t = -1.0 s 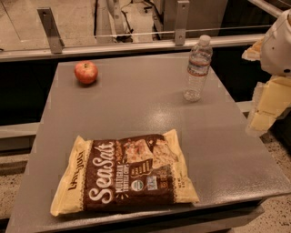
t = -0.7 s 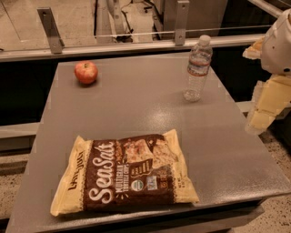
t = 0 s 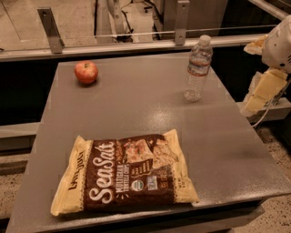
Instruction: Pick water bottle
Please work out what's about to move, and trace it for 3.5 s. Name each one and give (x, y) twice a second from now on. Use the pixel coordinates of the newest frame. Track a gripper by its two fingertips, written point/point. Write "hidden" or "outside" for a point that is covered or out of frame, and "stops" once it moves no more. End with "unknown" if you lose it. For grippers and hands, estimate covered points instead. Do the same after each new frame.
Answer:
clear water bottle: (198, 70) (198, 70) (198, 70) (198, 70) (198, 70) (198, 70) (197, 69) (198, 59)
robot gripper: (244, 112)/(246, 49) (232, 102)/(238, 45) (221, 94)/(230, 43) (209, 95)/(217, 48) (200, 98)/(210, 56) (193, 97)/(202, 61) (185, 90)/(194, 67) (184, 78)/(192, 60)

